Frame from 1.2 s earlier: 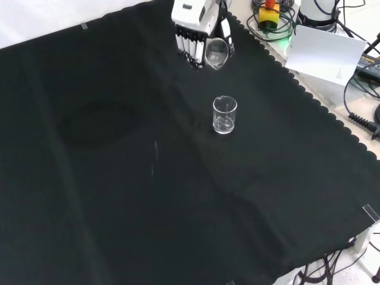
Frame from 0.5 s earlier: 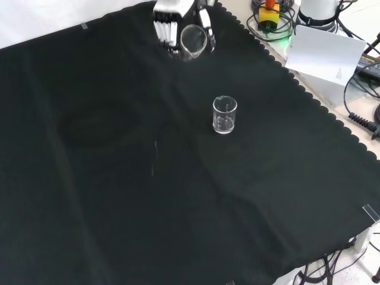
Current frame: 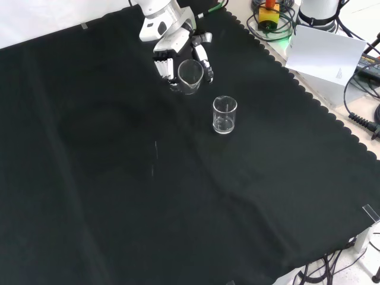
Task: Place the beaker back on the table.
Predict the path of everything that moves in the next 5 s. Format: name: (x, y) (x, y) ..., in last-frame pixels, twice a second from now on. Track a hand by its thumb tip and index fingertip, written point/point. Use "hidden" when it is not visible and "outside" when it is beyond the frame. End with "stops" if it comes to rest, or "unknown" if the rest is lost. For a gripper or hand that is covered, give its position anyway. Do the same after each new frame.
clear glass beaker with spout: (190, 77) (181, 83) (172, 90) (167, 90) (164, 94) (164, 98) (163, 103) (161, 106) (160, 109) stops
white five-fingered robot hand: (210, 81)/(176, 90) (200, 90)/(166, 95) (190, 98)/(156, 100) (186, 99)/(152, 100) (183, 101)/(150, 104) (183, 106)/(150, 109) (181, 110)/(148, 113) (180, 113)/(147, 116) (179, 116)/(146, 119) (178, 115)/(147, 119) (175, 115)/(139, 119)

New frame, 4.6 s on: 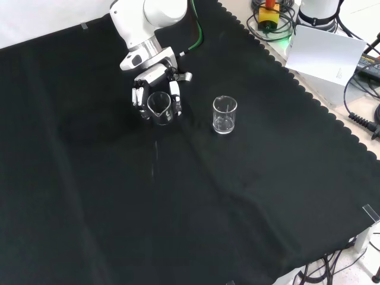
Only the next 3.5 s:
white five-fingered robot hand: (178, 115)/(147, 118) (174, 115)/(137, 119) (175, 110)/(135, 113) (175, 107)/(132, 110) (174, 110)/(130, 112) (173, 112)/(127, 113) (177, 104)/(127, 103) (180, 91)/(128, 89)

